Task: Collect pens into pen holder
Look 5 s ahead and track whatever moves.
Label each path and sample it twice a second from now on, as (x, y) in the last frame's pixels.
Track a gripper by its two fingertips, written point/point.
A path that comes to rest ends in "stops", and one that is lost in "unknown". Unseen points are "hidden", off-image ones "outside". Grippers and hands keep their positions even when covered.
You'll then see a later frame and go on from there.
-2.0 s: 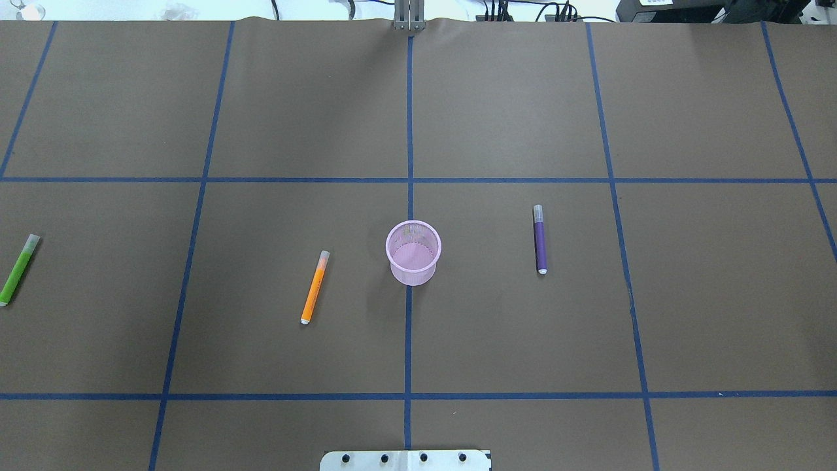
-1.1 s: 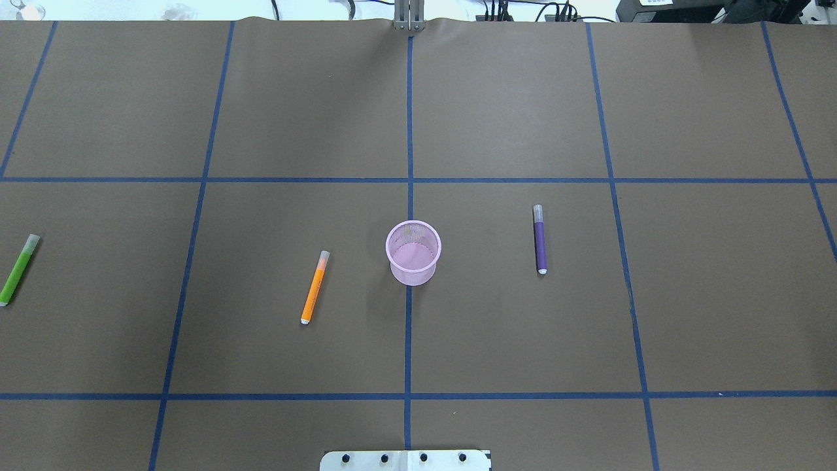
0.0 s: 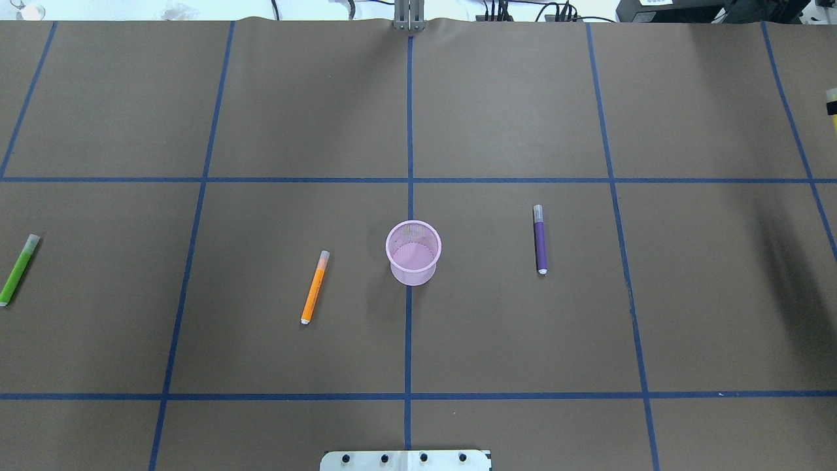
yellow pen: (836, 123) (701, 138) (566, 153) (455, 180) (423, 220) (420, 233) (420, 239) (420, 243) stops
robot's left gripper: outside outside outside outside outside outside outside outside outside outside/(9, 213) outside/(35, 250)
robot's right gripper: (835, 113)/outside (713, 90)/(721, 88) (563, 103)/(572, 101) (449, 154)/(459, 151) (418, 203)/(428, 201) (419, 219)/(429, 216) (401, 219)/(431, 212) (373, 203)/(428, 190) (430, 149)/(482, 140) (532, 104)/(584, 102) (562, 97)/(615, 94)

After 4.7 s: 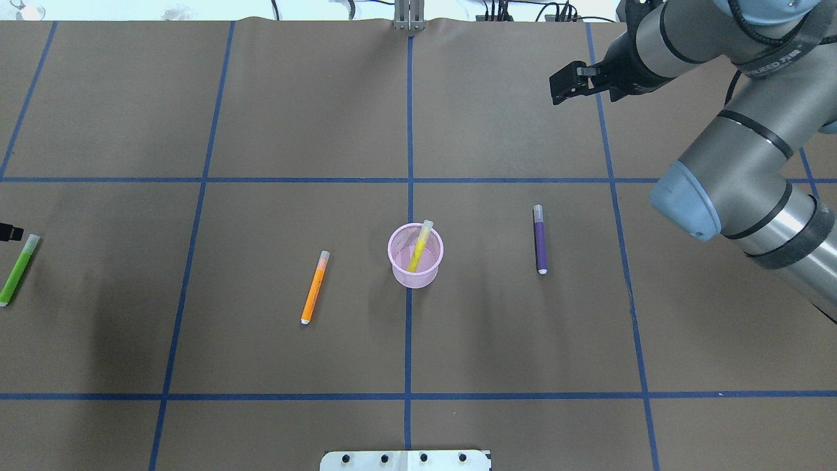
green pen: (18, 270) (18, 270) (18, 270) (18, 270) (18, 270) (63, 235) (142, 176) (238, 192) (334, 208) (416, 225) (416, 240)
robot's left gripper: outside/(20, 231) (1, 248)/(40, 258) (16, 256)/(38, 262) (23, 254)/(43, 259) (32, 254)/(40, 256) (70, 225)/(76, 228) (173, 140)/(178, 145) (308, 143)/(313, 149) (410, 180)/(416, 187) (424, 204)/(429, 211) (423, 204)/(439, 222)
robot's right gripper: (553, 99)/(606, 97) (563, 96)/(616, 93) (564, 96)/(616, 93) (564, 96)/(617, 92) (565, 96)/(617, 93) (567, 99)/(619, 96) (570, 101)/(623, 97) (582, 110)/(633, 103) (591, 113)/(642, 105) stops

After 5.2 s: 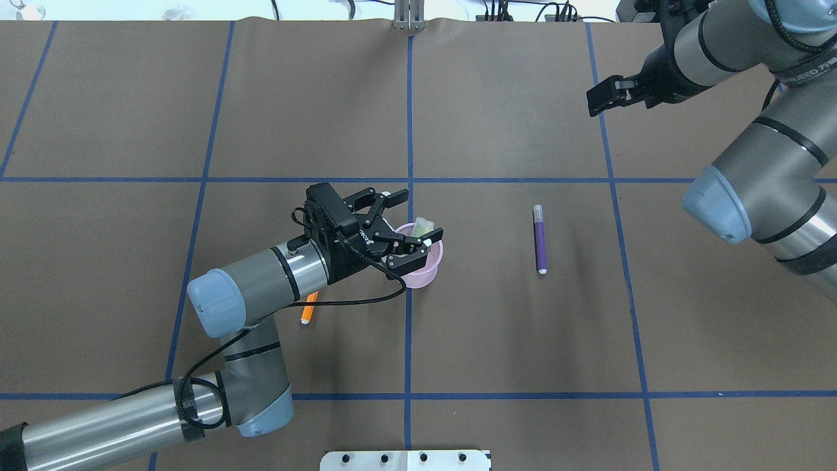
purple pen: (540, 239) (540, 239) (540, 239) (540, 239) (540, 239) (540, 239) (540, 239) (539, 234) (526, 212) (487, 180) (449, 192)
robot's left gripper: (414, 197)/(442, 229) (390, 170)/(423, 207) (301, 147)/(343, 183) (182, 132)/(232, 157) (171, 129)/(221, 154) (173, 127)/(224, 152) (175, 127)/(226, 153) (175, 128)/(226, 153) (179, 131)/(228, 156) (190, 143)/(238, 169) (194, 152)/(242, 177)
robot's right gripper: (593, 111)/(644, 103) (593, 110)/(645, 103) (587, 115)/(639, 111) (540, 161)/(592, 166) (519, 207)/(566, 210) (527, 217)/(562, 218) (529, 220)/(552, 220) (536, 220)/(544, 220) (528, 191)/(537, 191) (489, 152)/(498, 153) (451, 165)/(461, 167)

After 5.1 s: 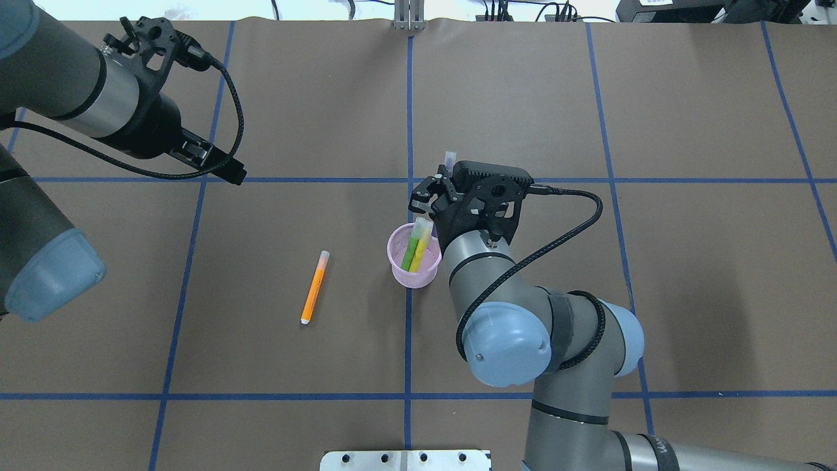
purple pen: (442, 195) (429, 213) hidden (418, 246) stops
robot's left gripper: (195, 153)/(242, 178) (195, 155)/(242, 180) (196, 156)/(243, 181) (204, 169)/(251, 192) (243, 218)/(295, 230) (271, 242)/(320, 252) (291, 257)/(336, 268) (308, 271)/(337, 279) (309, 273)/(334, 280) (312, 274)/(331, 279) (317, 275)/(329, 278)
robot's right gripper: (445, 169)/(455, 170) (427, 190)/(437, 191) (414, 199)/(439, 201) (402, 179)/(457, 186) (474, 136)/(528, 143) (572, 100)/(627, 100) (638, 91)/(692, 84) (654, 94)/(708, 86) stops

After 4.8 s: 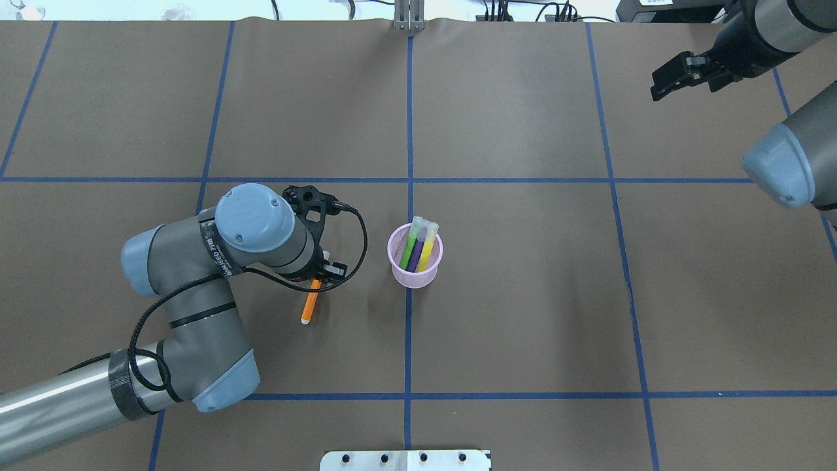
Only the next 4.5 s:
orange pen: (315, 288) (324, 276) (351, 256) (381, 235) (410, 215) (414, 240) (414, 246) stops
robot's left gripper: (314, 275)/(329, 279) (326, 266)/(334, 269) (371, 221)/(378, 224) (408, 193)/(414, 198) (416, 205)/(422, 211) (427, 213)/(436, 223) (411, 203)/(442, 237) (318, 193)/(348, 226) (178, 150)/(209, 181) (37, 129)/(70, 162)
robot's right gripper: (655, 95)/(708, 87) (655, 95)/(708, 86) (655, 95)/(709, 86) (656, 93)/(710, 84) (657, 92)/(710, 83) (657, 92)/(710, 83) (661, 89)/(715, 80) (719, 79)/(771, 68) (836, 103)/outside outside

